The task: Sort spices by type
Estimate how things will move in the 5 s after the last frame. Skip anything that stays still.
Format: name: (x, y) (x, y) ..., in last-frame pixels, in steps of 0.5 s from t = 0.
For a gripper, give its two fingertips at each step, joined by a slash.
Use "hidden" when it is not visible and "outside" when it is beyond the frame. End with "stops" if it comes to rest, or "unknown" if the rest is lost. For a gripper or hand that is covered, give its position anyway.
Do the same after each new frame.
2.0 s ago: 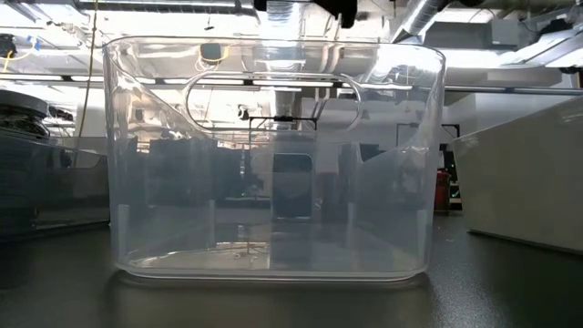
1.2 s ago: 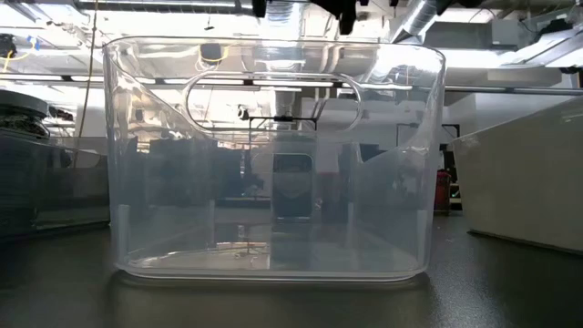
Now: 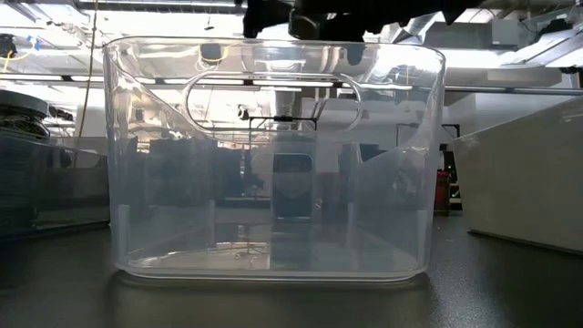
bagel seasoning jar with white lid: (308, 15) (352, 36) (362, 42) (368, 47) (373, 52) (373, 53) (373, 55) stops
robot's left gripper: (308, 14)/outside (297, 38)/outside (300, 32)/outside (341, 38)/(350, 1) (360, 56)/(371, 19) (360, 63)/(373, 26) (361, 63)/(371, 31) (362, 60)/(370, 35) (363, 59)/(371, 35) (362, 62)/(371, 39) (362, 63)/(370, 41)
robot's right gripper: (308, 9)/(306, 35) (357, 56)/(349, 78) (372, 61)/(361, 83) (387, 68)/(373, 89) (385, 67)/(371, 88) (385, 67)/(371, 89) (385, 67)/(371, 89) (382, 71)/(370, 92) (382, 72)/(370, 95) (386, 78)/(375, 101) (411, 82)/(393, 111)

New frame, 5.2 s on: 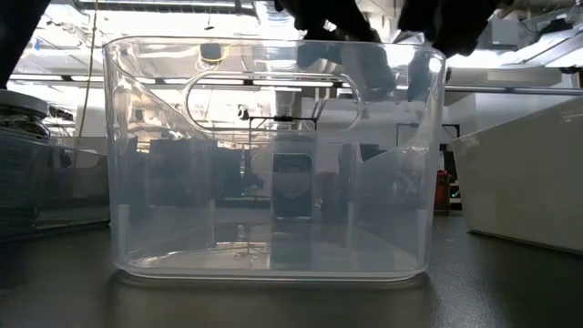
bagel seasoning jar with white lid: (367, 55) (284, 23) (187, 14) (108, 28) (57, 65) (29, 92) (4, 87) (10, 89) (17, 86) (40, 89) (58, 120)
robot's left gripper: (355, 60)/(364, 38) (282, 21)/(284, 2) (190, 9)/outside (121, 17)/outside (83, 65)/(35, 35) (70, 95)/(12, 72) (19, 90)/outside (34, 95)/outside (47, 97)/outside (77, 92)/(21, 65) (92, 123)/(47, 105)
robot's right gripper: (427, 67)/(413, 98) (436, 37)/(426, 75) (426, 64)/(420, 98) (409, 69)/(407, 103) (409, 74)/(405, 107) (409, 74)/(405, 106) (409, 74)/(405, 106) (409, 74)/(405, 106) (408, 73)/(404, 106) (404, 70)/(400, 103) (404, 70)/(400, 103)

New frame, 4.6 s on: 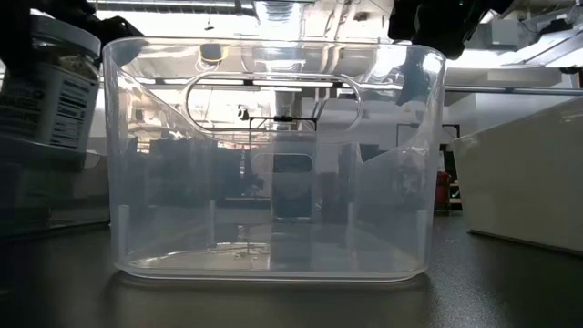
bagel seasoning jar with white lid: (48, 91) (60, 127) (69, 132) (75, 134) (77, 131) (78, 128) (74, 131) (67, 135) (64, 149) (65, 154) (67, 157)
robot's left gripper: (85, 94)/(33, 70) (93, 127)/(49, 109) (102, 132)/(61, 119) (107, 125)/(71, 110) (110, 126)/(74, 112) (113, 123)/(77, 109) (107, 128)/(70, 111) (100, 129)/(62, 113) (97, 141)/(55, 125) (96, 143)/(53, 128) (100, 143)/(59, 128)
robot's right gripper: (404, 70)/(400, 103) (403, 70)/(399, 103) (403, 70)/(399, 102) (402, 68)/(398, 102) (402, 68)/(398, 101) (394, 62)/(390, 96) stops

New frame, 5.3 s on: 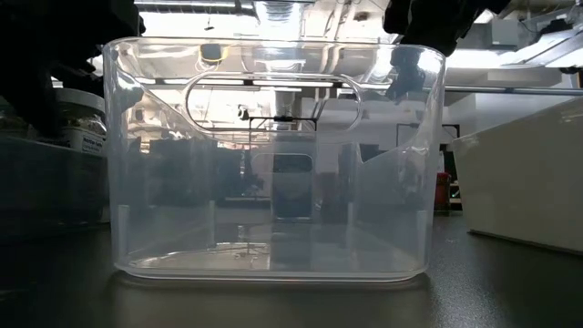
bagel seasoning jar with white lid: (67, 157) (67, 157) (67, 157) (67, 157) (69, 158) (72, 159) (74, 159) (76, 160) stops
robot's left gripper: (100, 143)/(60, 128) (101, 143)/(59, 128) (107, 145)/(61, 128) (111, 138)/(66, 121) (115, 138)/(70, 123) (118, 137)/(76, 123) (120, 127)/(78, 108) (124, 128)/(86, 116) (124, 126)/(88, 114) (123, 84)/(89, 60) (129, 59)/(96, 32)

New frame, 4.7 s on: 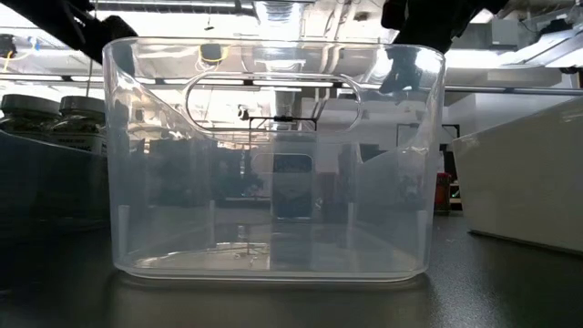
robot's left gripper: (124, 69)/(86, 43) (139, 60)/(115, 37) (144, 59)/(124, 37) (148, 49)/(128, 27) (147, 52)/(126, 31) (145, 58)/(128, 33) (191, 49)/(195, 30) (232, 40)/(245, 25) (239, 50)/(261, 27) (258, 48)/(274, 19) (296, 113)/(304, 101)
robot's right gripper: (388, 57)/(383, 91) (386, 56)/(381, 90) (357, 29)/(354, 66) (295, 28)/(305, 57) (265, 68)/(280, 90) (291, 43)/(305, 68) (382, 28)/(384, 50) (431, 54)/(431, 76) stops

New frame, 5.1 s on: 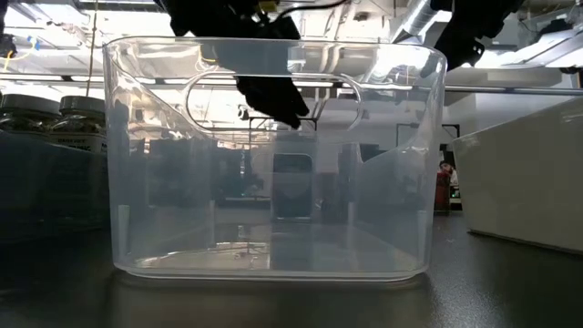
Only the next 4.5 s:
tall dark peppercorn bottle: (292, 180) (292, 180) (294, 170) (307, 120) (300, 75) (294, 33) (285, 19) (267, 51) (262, 79) (261, 112)
robot's left gripper: (298, 123)/(305, 111) (300, 154)/(305, 144) (295, 158)/(298, 151) (304, 104)/(311, 92) (295, 44)/(302, 20) (296, 35)/(301, 8) (285, 2)/outside (280, 41)/(286, 1) (277, 62)/(282, 24) (277, 93)/(284, 63)

